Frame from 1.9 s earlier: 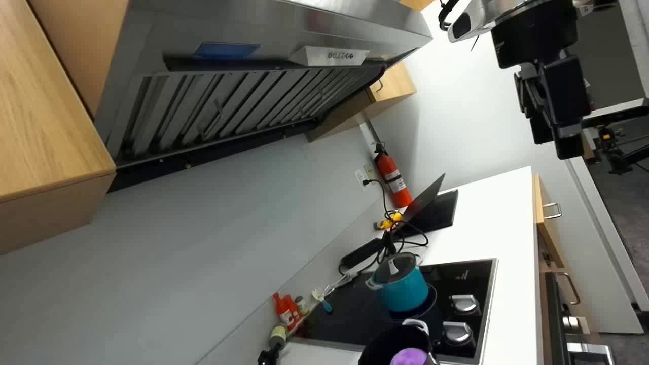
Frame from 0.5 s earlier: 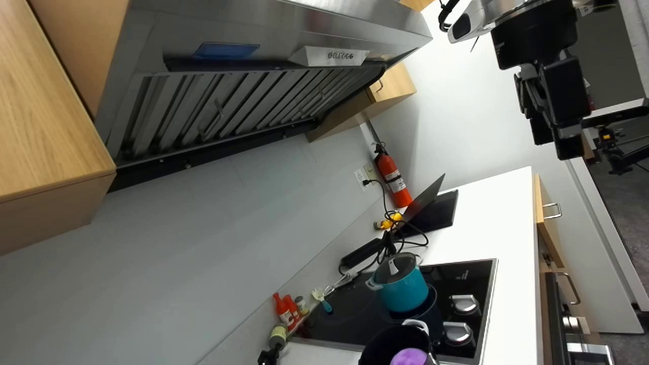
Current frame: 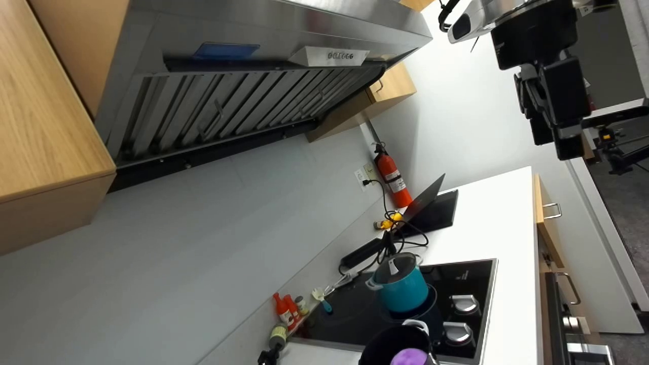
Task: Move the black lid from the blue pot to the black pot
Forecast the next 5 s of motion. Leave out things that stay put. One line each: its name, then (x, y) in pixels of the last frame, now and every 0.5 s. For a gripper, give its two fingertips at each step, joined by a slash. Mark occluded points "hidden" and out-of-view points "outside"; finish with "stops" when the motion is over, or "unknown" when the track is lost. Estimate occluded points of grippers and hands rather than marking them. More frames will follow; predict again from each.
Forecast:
gripper: (546, 142)/(569, 155) (546, 142)/(569, 155) (547, 144)/(570, 158) (525, 173)/(540, 193) (505, 204)/(506, 229) (478, 211)/(469, 237) (467, 211)/(455, 236) (468, 212)/(457, 238) (463, 223)/(450, 250) (439, 231)/(421, 255) (426, 230)/(405, 252)

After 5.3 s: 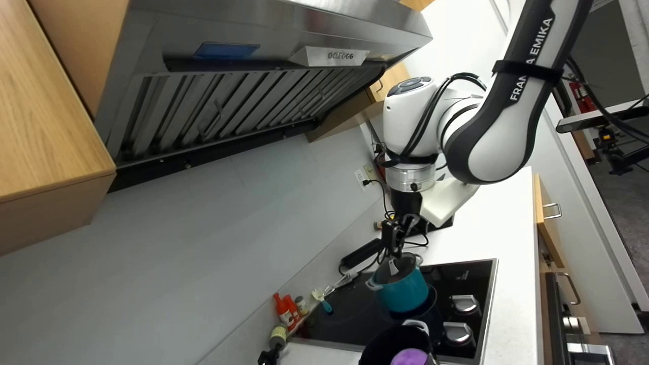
black pot lid: (394, 269) (394, 269) (394, 269) (394, 269) (394, 269) (394, 269) (394, 269) (395, 269) (396, 268) (394, 269) (381, 269)
gripper: (422, 234)/(399, 255) (423, 240)/(398, 261) (423, 241)/(398, 262) (416, 242)/(388, 260) (412, 248)/(383, 265) (404, 251)/(374, 267) (405, 251)/(376, 267) (405, 253)/(385, 265) (395, 255)/(391, 258) (393, 257)/(388, 260) (377, 253)/(372, 257)

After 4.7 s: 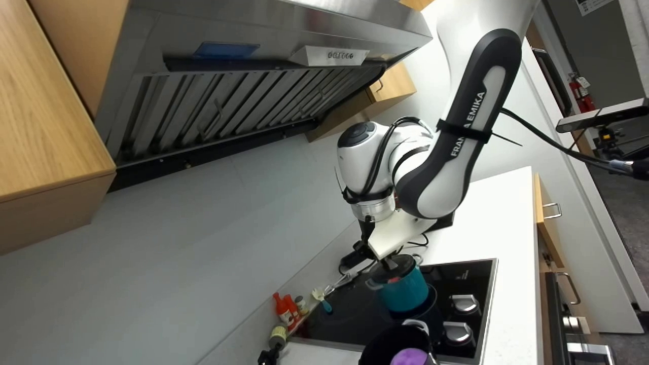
black pot lid: (392, 270) (375, 269) (363, 286) (361, 301) (374, 308) (388, 326) (394, 345) stops
gripper: (389, 257)/(384, 260) (372, 255)/(367, 258) (358, 276)/(352, 280) (356, 290)/(351, 294) (367, 293)/(362, 297) (381, 311)/(377, 316) (383, 333)/(378, 339) (385, 335)/(381, 342) (384, 330)/(380, 337) (380, 331)/(375, 337) (385, 323)/(369, 348)

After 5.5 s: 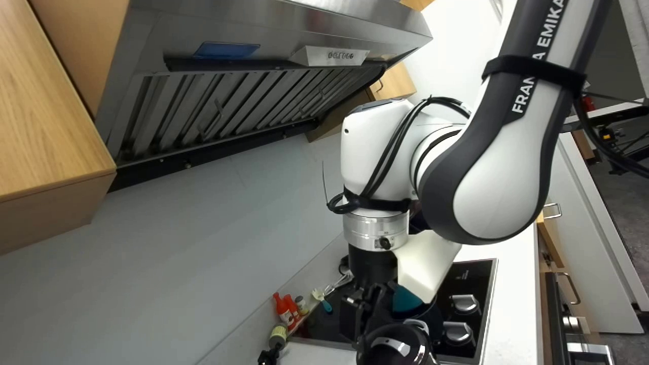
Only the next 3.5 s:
gripper: (388, 310)/(362, 346) (389, 281)/(363, 310) (401, 253)/(377, 278) (432, 240)/(408, 266) (458, 221)/(434, 248) (464, 213)/(439, 240) stops

